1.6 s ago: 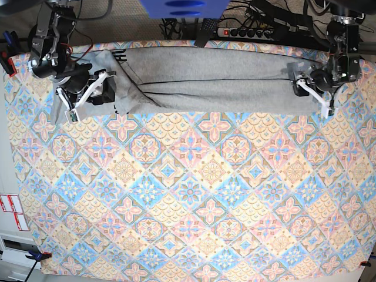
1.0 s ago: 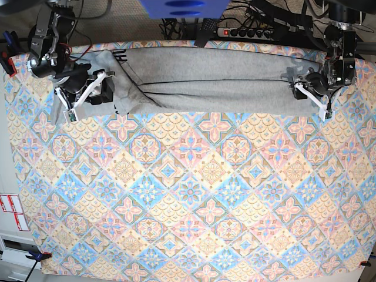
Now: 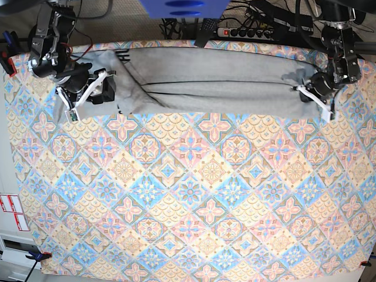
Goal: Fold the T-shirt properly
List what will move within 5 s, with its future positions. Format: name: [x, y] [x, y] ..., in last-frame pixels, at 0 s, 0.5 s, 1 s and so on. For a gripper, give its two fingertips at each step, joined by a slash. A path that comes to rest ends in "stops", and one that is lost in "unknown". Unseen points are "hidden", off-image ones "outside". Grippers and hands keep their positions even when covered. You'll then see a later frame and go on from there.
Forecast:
grey T-shirt: [183, 83] [179, 84] [174, 84] [171, 85] [169, 85] stops
robot's left gripper: [307, 98]/[304, 98] [320, 111]/[318, 111] [256, 95]/[254, 95] [218, 99]/[216, 98] [210, 88]/[208, 88] [223, 87]/[206, 81] [258, 87]/[242, 81] [249, 84]/[236, 79] [247, 81]/[234, 76] stops
robot's right gripper: [114, 91]/[105, 93] [114, 91]/[105, 93] [98, 95]/[89, 96] [87, 93]/[78, 93] [87, 92]/[78, 93] [87, 92]/[78, 93] [88, 90]/[79, 91] [82, 80]/[73, 80] [85, 87]/[73, 86] [94, 81]/[79, 80] [90, 83]/[74, 82]

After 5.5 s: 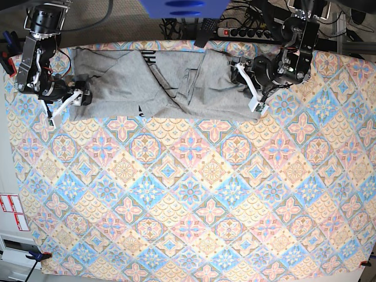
grey T-shirt: [166, 85] [166, 85] [166, 85] [166, 85] [167, 86] [169, 93] [168, 95] [167, 96] [167, 96] [167, 96] [171, 96]
robot's left gripper: [247, 82]/[234, 77] [246, 82]/[233, 77] [244, 86]/[233, 82] [246, 92]/[235, 88] [249, 98]/[238, 96] [256, 99]/[246, 98] [256, 99]/[246, 98] [257, 99]/[246, 98] [257, 99]/[247, 98] [289, 107]/[279, 109] [297, 104]/[288, 107]
robot's right gripper: [97, 89]/[82, 88] [100, 84]/[85, 83] [97, 79]/[88, 79] [93, 81]/[92, 80] [91, 91]/[90, 91] [91, 108]/[90, 108] [86, 110]/[85, 110] [86, 112]/[85, 112] [86, 114]/[84, 114] [85, 114]/[84, 114] [86, 110]/[84, 111]

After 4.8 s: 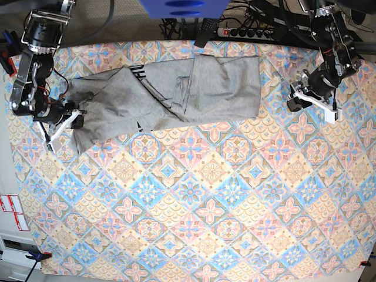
grey T-shirt: [167, 97] [177, 94] [197, 91] [203, 90] [206, 89] [208, 88] [210, 89] stops
robot's left gripper: [297, 104]/[287, 107] [297, 102]/[288, 105] [296, 100]/[287, 103] [296, 99]/[287, 102] [292, 98]/[283, 101] [293, 96]/[283, 99] [292, 96]/[283, 99] [288, 92]/[279, 95] [275, 90]/[265, 91] [274, 84]/[265, 82] [256, 86]/[247, 84]
robot's right gripper: [82, 116]/[81, 117] [122, 103]/[121, 104] [176, 87]/[175, 88] [204, 99]/[203, 101] [217, 95]/[216, 97] [227, 95]/[226, 96] [228, 99]/[225, 111] [190, 99]/[187, 107] [200, 87]/[199, 92] [192, 109]/[190, 115] [195, 108]/[193, 114]

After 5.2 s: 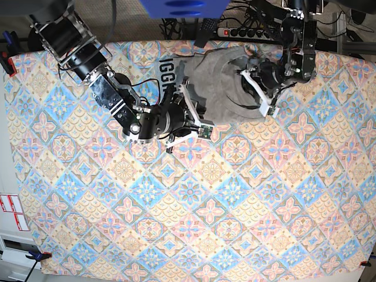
grey T-shirt: [211, 88] [211, 88] [211, 88] [210, 87] [208, 87] [213, 90] [228, 96] [236, 96] [244, 97] [243, 99] [239, 108]
robot's left gripper: [250, 86]/[241, 84] [252, 94]/[251, 94] [259, 99]/[259, 99] [259, 89]/[246, 86] [240, 83]/[227, 79] [245, 92]/[244, 92] [258, 103]/[257, 103] [276, 107]/[275, 107] [289, 99]/[277, 98] [283, 67]/[277, 66] [271, 75]/[265, 74]
robot's right gripper: [194, 108]/[193, 114] [194, 108]/[192, 114] [194, 108]/[192, 115] [194, 108]/[192, 114] [194, 108]/[192, 114] [194, 108]/[192, 114] [194, 108]/[192, 114] [194, 108]/[192, 114] [194, 108]/[192, 115] [188, 125]/[185, 131] [199, 126]/[197, 132]

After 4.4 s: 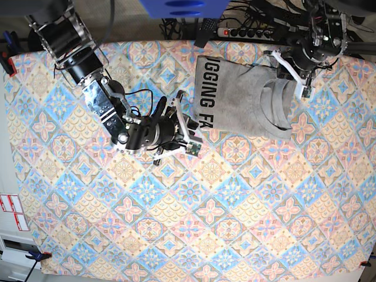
grey T-shirt: [244, 97] [239, 106] [235, 116] [228, 124] [220, 133] [212, 142] [199, 143] [189, 141] stops
robot's left gripper: [284, 73]/[277, 72] [272, 72]/[266, 71] [265, 103]/[260, 102] [229, 144]/[224, 142] [244, 131]/[239, 128] [265, 143]/[260, 142] [230, 170]/[224, 169] [239, 181]/[234, 179] [301, 114]/[294, 114] [323, 49]/[318, 49] outside
robot's right gripper: [188, 121]/[185, 127] [202, 126]/[199, 132] [180, 107]/[178, 112] [161, 96]/[158, 102] [149, 128]/[144, 133] [169, 140]/[165, 144] [163, 113]/[159, 118] [129, 119]/[124, 122] [82, 85]/[80, 86] [60, 30]/[58, 31] outside

